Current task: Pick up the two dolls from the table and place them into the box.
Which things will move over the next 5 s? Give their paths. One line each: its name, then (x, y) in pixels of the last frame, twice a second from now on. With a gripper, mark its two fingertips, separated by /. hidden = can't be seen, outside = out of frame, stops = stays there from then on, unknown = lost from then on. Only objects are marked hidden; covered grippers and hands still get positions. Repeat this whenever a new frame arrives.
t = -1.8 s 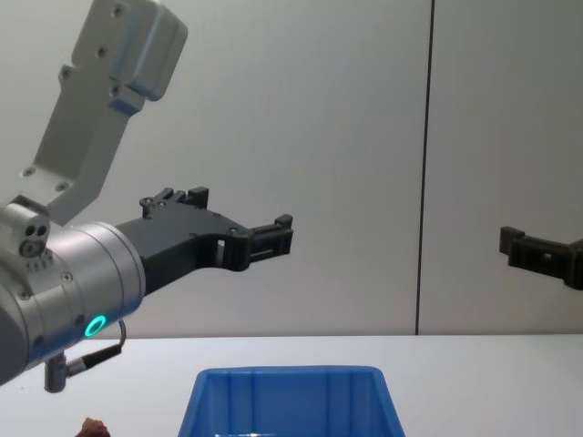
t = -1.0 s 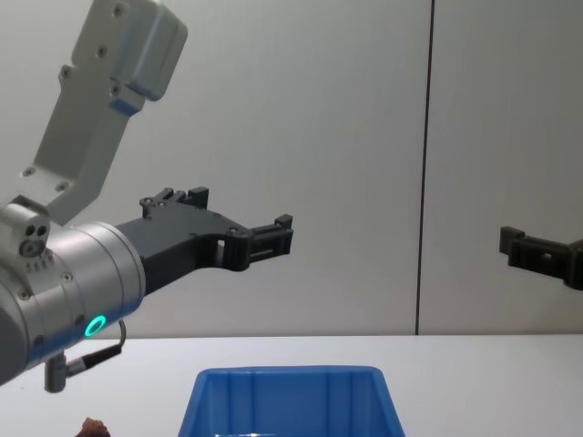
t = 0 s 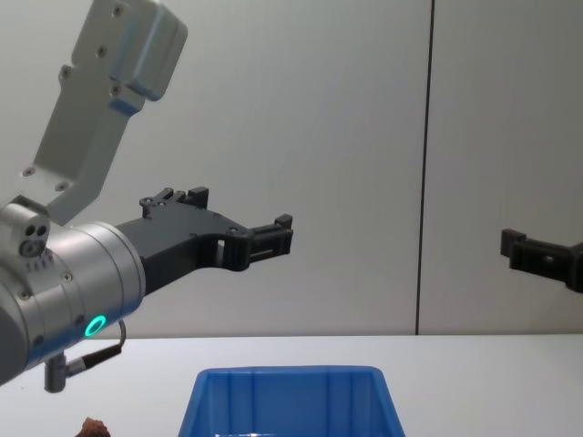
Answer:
blue plush doll: hidden hidden hidden hidden hidden hidden hidden hidden (565, 358) (525, 315) (426, 300)
robot's right gripper: (507, 252)/outside (551, 329)/outside outside outside outside outside outside outside (553, 422)/(575, 408) (497, 326)/(513, 316) (406, 306)/(416, 299)

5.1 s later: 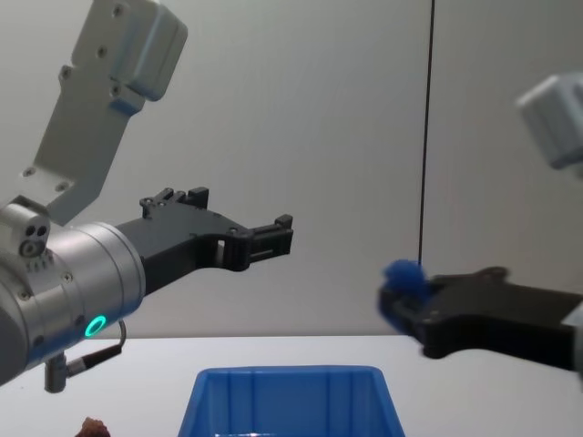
blue plush doll: (406, 297) (285, 346) hidden hidden hidden hidden hidden hidden hidden hidden hidden
robot's right gripper: (386, 308)/(395, 302) (249, 343)/(277, 325) (160, 371)/(223, 332) (207, 365)/(274, 322) (347, 302)/(409, 271) (467, 258)/(534, 237) (477, 355)/(548, 334) outside outside outside outside

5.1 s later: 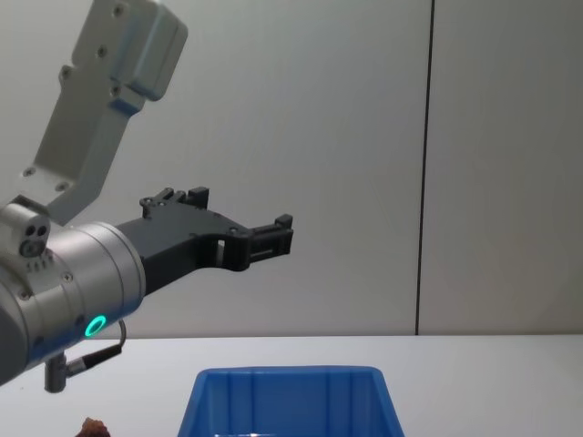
pink toy pig: hidden hidden hidden hidden hidden (426, 303) (346, 291) hidden hidden hidden hidden
robot's left gripper: (205, 198)/(282, 226) (205, 198)/(282, 226) (205, 198)/(282, 226) (205, 198)/(282, 226) (205, 198)/(282, 226) (205, 198)/(282, 226) (205, 198)/(282, 226) (205, 198)/(282, 226) (205, 198)/(282, 226) (204, 199)/(282, 227) (178, 231)/(255, 257)
robot's right gripper: outside outside outside outside (466, 419)/(494, 410) (400, 320)/(425, 314) (323, 307)/(349, 305) (259, 322)/(314, 322) (299, 302)/(363, 300) (408, 270)/(473, 265) (549, 233)/outside

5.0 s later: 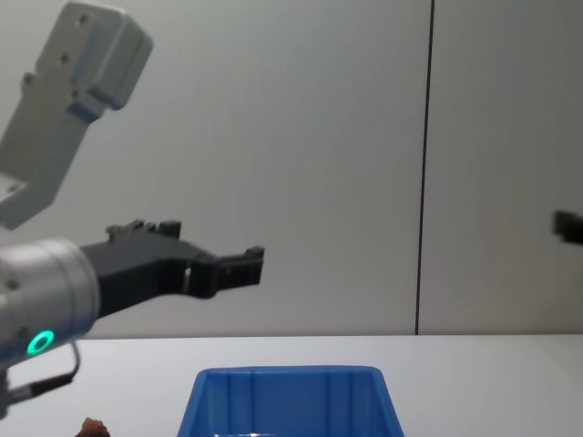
brown toy lion: (93, 430) (93, 430) (93, 430) (93, 430) (93, 430) (93, 430) (93, 430) (93, 430) (98, 429) (103, 428) (96, 415)
robot's left gripper: (176, 234)/(253, 259) (112, 314)/(194, 337) (26, 411)/(117, 428) outside outside outside outside outside outside outside outside
robot's right gripper: (557, 231)/outside outside outside outside stops

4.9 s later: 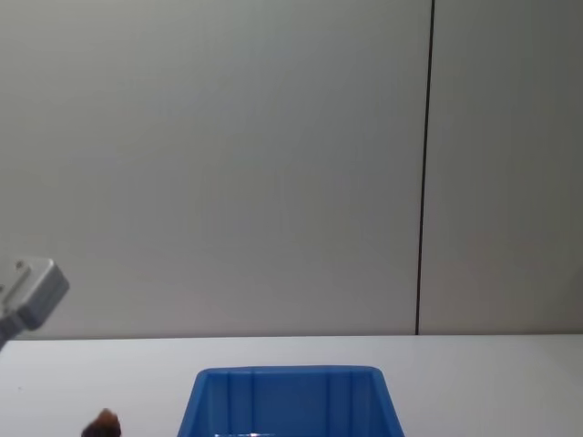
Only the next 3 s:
brown toy lion: (102, 426) (81, 386) (113, 315) (174, 301) (246, 328) (291, 413) (299, 432)
robot's left gripper: outside (65, 396)/(94, 402) (105, 322)/(132, 329) (170, 303)/(194, 309) (235, 313)/(258, 320) (287, 325)/(330, 340) (280, 317)/(330, 335)

